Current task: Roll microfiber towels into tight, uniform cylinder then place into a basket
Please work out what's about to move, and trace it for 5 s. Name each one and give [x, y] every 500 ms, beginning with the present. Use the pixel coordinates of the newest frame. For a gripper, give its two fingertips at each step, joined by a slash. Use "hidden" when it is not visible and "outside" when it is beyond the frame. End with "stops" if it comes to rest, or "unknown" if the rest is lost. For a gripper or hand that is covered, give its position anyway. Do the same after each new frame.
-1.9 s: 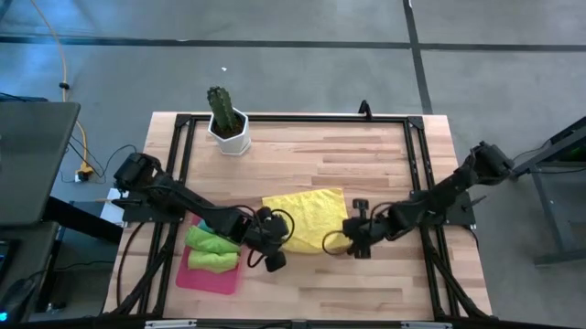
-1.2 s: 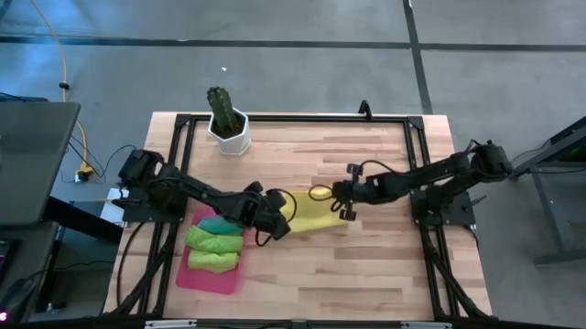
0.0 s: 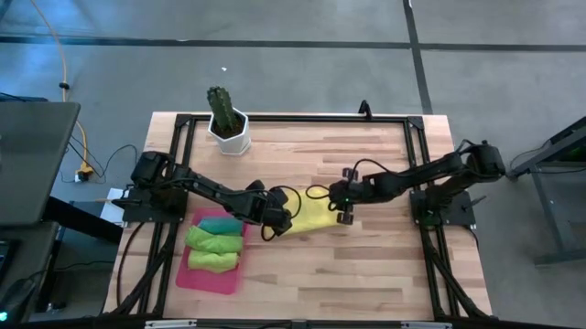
yellow microfiber towel: [306, 210] [306, 210] [306, 210] [306, 211] [308, 215] [309, 222] [308, 224] [309, 223] [313, 217] [320, 203] [319, 204]
robot's left gripper: [278, 203]/[278, 203] [276, 202]/[278, 205] [271, 199]/[276, 206] [269, 192]/[275, 200] [265, 191]/[271, 199] [288, 214]/[293, 224] [292, 233]/[296, 243] [291, 226]/[295, 235] [295, 213]/[299, 222] [305, 191]/[306, 201] [305, 198]/[306, 208]
robot's right gripper: [332, 201]/[333, 193] [332, 203]/[333, 196] [335, 204]/[336, 196] [338, 205]/[340, 198] [340, 214]/[342, 207] [336, 234]/[338, 227] [330, 241]/[330, 233] [340, 229]/[339, 221] [340, 235]/[341, 227] [328, 244]/[328, 236] [345, 227]/[344, 219]

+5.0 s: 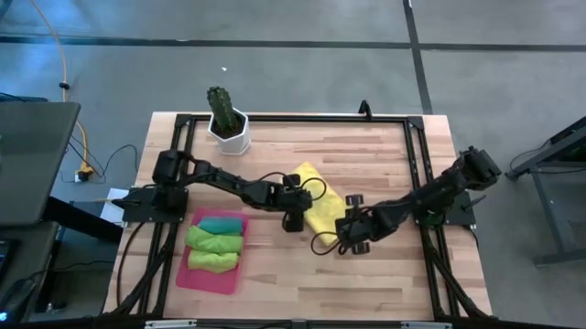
yellow microfiber towel: [319, 204] [317, 204] [317, 204] [318, 203] [318, 202] [316, 198] [311, 186] [308, 185] stops
robot's left gripper: [305, 198]/[306, 208] [301, 208]/[302, 218] [294, 198]/[296, 208] [290, 176]/[291, 185] [309, 186]/[310, 195] [295, 184]/[295, 193] [300, 177]/[300, 186] [302, 209]/[300, 217] [299, 218]/[296, 227] [299, 219]/[298, 227] [299, 226]/[299, 227]
robot's right gripper: [345, 227]/[344, 219] [347, 226]/[347, 218] [341, 228]/[341, 220] [337, 234]/[337, 226] [342, 228]/[342, 220] [332, 232]/[332, 224] [335, 228]/[334, 220] [335, 219]/[332, 212] [331, 215]/[330, 208] [331, 215]/[331, 213] [332, 216]/[332, 216]

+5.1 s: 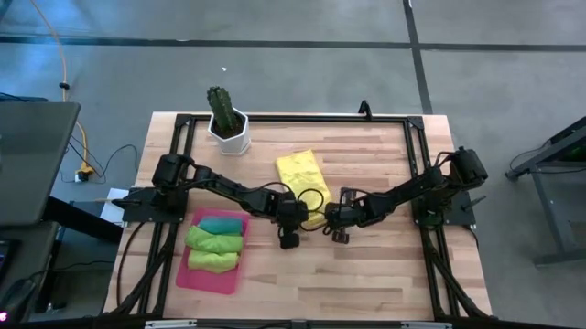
robot's left gripper: [298, 228]/[298, 228] [293, 231]/[293, 231] [290, 229]/[290, 229] [286, 219]/[286, 219] [286, 217]/[286, 217] [286, 217]/[286, 217] [287, 218]/[287, 218] [287, 218]/[287, 218] [284, 218]/[286, 223] [289, 220]/[287, 229] [296, 214]/[294, 223]
robot's right gripper: [332, 217]/[332, 217] [329, 227]/[329, 227] [323, 219]/[323, 218] [321, 215]/[321, 215] [320, 217]/[321, 215] [325, 221]/[325, 213] [322, 219]/[321, 211] [323, 218]/[322, 212] [328, 218]/[328, 218] [330, 221]/[330, 221] [330, 223]/[330, 223]

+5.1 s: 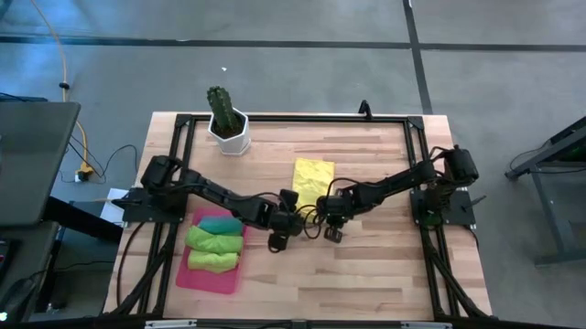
yellow microfiber towel: [310, 189] [308, 194] [305, 200] [301, 203] [296, 205] [288, 189] [287, 209] [287, 215] [286, 214] [285, 214] [289, 217]
robot's left gripper: [297, 213]/[295, 222] [298, 212]/[295, 221] [295, 219]/[295, 224] [290, 243]/[290, 243] [288, 237]/[288, 237] [279, 218]/[279, 218] [280, 242]/[280, 242] [272, 236]/[272, 236] [282, 248]/[282, 248] [279, 253]/[279, 254] [278, 248]/[278, 248]
robot's right gripper: [330, 223]/[330, 223] [330, 223]/[330, 223] [329, 223]/[329, 223] [326, 235]/[326, 235] [320, 225]/[320, 225] [312, 206]/[312, 206] [315, 227]/[315, 227] [306, 218]/[306, 218] [316, 231]/[316, 231] [312, 243]/[312, 243] [312, 234]/[312, 233]

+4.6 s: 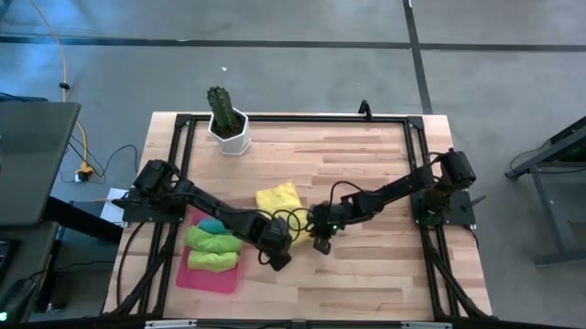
yellow microfiber towel: [285, 214] [290, 218] [296, 222] [294, 221] [296, 218] [297, 218] [297, 217] [298, 217] [299, 216] [302, 215] [305, 214]
robot's left gripper: [276, 250]/[276, 250] [283, 250]/[283, 250] [294, 255]/[294, 255] [285, 247]/[285, 248] [284, 241]/[284, 241] [284, 241]/[285, 241] [286, 241]/[286, 241] [286, 242]/[286, 242] [286, 243]/[287, 246] [283, 221]/[283, 231] [290, 234]/[287, 244]
robot's right gripper: [310, 236]/[310, 236] [316, 236]/[316, 235] [327, 237]/[327, 236] [317, 236]/[317, 235] [318, 237]/[318, 236] [324, 233]/[325, 225] [318, 244]/[315, 234] [317, 245]/[315, 235] [318, 242]/[317, 236] stops

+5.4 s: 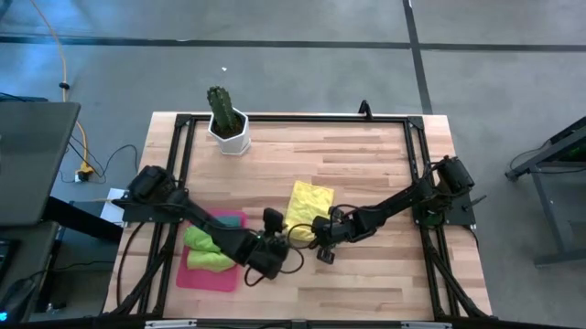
yellow microfiber towel: [307, 213] [307, 216] [307, 219] [306, 222] [300, 227] [294, 232] stops
robot's left gripper: [287, 223]/[286, 233] [293, 234]/[290, 243] [292, 228]/[289, 237] [285, 254]/[285, 255] [287, 260]/[287, 260] stops
robot's right gripper: [320, 240]/[320, 240] [319, 241]/[319, 241] [318, 243]/[318, 242] [318, 251]/[318, 251] [319, 252]/[319, 251] [316, 243]/[316, 242] [315, 234]/[315, 226] [319, 245]/[316, 237] [313, 242]/[311, 234] [316, 250]/[313, 241] [316, 253]/[313, 245]

